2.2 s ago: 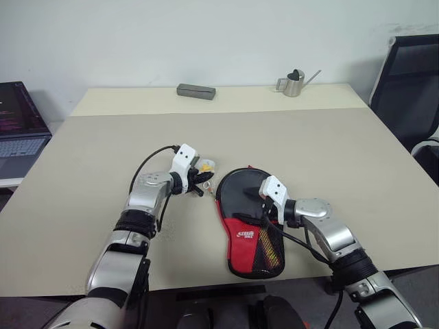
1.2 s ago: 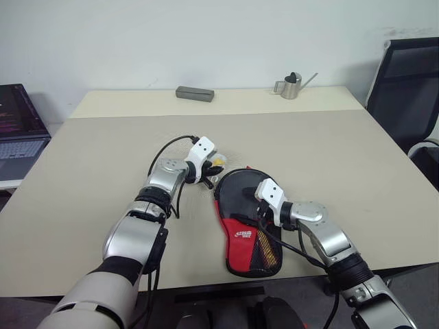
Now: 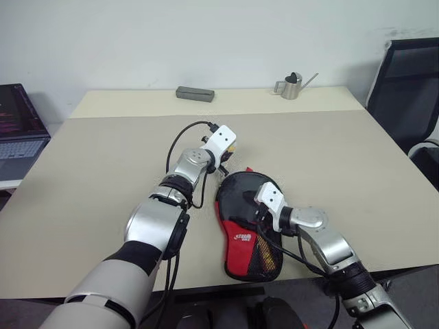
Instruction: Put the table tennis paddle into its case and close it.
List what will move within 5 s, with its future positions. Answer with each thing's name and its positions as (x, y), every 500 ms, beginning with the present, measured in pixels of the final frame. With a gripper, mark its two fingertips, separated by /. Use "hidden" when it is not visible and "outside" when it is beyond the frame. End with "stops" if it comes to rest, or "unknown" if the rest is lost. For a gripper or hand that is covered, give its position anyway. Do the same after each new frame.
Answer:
white plush zipper charm: (228, 147) hidden hidden hidden hidden hidden (255, 161) (262, 161) stops
left gripper: (233, 152)/(225, 146) (241, 151)/(233, 145) (254, 151)/(248, 144) (270, 153)/(264, 146) (271, 167)/(266, 161) (243, 150)/(233, 138) (215, 146)/(202, 130) (218, 175)/(205, 162) (239, 184)/(228, 168) (265, 223)/(255, 198) (274, 232)/(264, 205)
right gripper: (229, 219)/(242, 194) (229, 221)/(243, 196) (230, 223)/(244, 198) (230, 224)/(244, 199) (229, 225)/(242, 201) (226, 224)/(239, 200) (228, 223)/(241, 198) (246, 218)/(255, 193) (272, 195)/(283, 170) (300, 199)/(313, 177) (299, 198)/(312, 175)

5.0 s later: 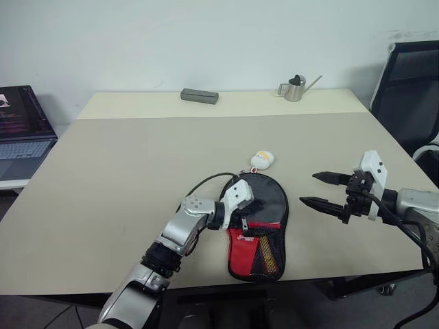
white plush zipper charm: (262, 160) (262, 162) (261, 162) (260, 162) (259, 162) (258, 163) (263, 162) (275, 160) (289, 174) (302, 188) (311, 202)
right gripper: (299, 198)/(312, 175) (287, 171)/(303, 152) (257, 147)/(275, 139) (249, 159)/(262, 152) (248, 162)/(260, 156) (251, 165)/(260, 158) (254, 165)/(263, 158) (267, 163)/(275, 156) (284, 177)/(291, 170) (300, 191)/(306, 184) (311, 205)/(317, 197)

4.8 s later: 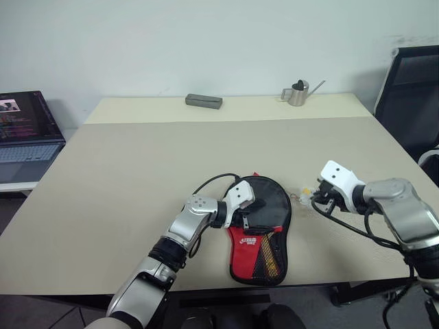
red and black paddle case: (258, 230) (258, 230) (258, 230) (259, 230) (259, 230) (259, 230) (261, 231) (264, 232) (268, 234) stops
white plush zipper charm: (310, 197) (311, 202) (311, 201) (312, 201) (311, 206) (314, 208) (322, 217) (332, 240) (336, 280) (336, 311) (329, 325)
left gripper: (275, 230)/(266, 203) (275, 230)/(266, 203) (275, 230)/(267, 203) (276, 230)/(268, 204) (276, 230)/(268, 204) (276, 230)/(268, 204) (278, 230)/(270, 204) (281, 231)/(273, 204) (285, 232)/(276, 204) stops
right gripper: (310, 199)/(315, 192) (312, 208)/(319, 197) (311, 197)/(321, 185) (305, 193)/(315, 183) (299, 206)/(313, 191) (303, 209)/(313, 199) (313, 219)/(321, 211) (322, 244)/(330, 234) (327, 286)/(334, 273) (329, 317)/(334, 304) (324, 328)/(330, 318)

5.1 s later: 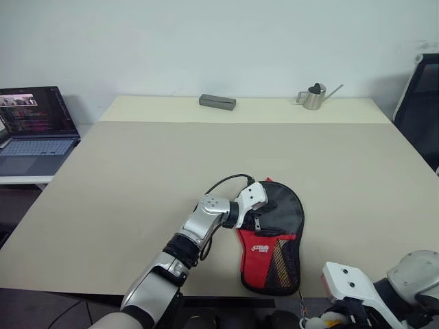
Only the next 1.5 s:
white plush zipper charm: (327, 326) hidden (301, 315) (300, 308)
left gripper: (287, 232)/(278, 204) (287, 232)/(278, 204) (285, 231)/(276, 203) (255, 219)/(244, 192)
right gripper: (322, 328)/(329, 318) (309, 328)/(300, 306) (296, 236)/(296, 215) (286, 197)/(290, 183)

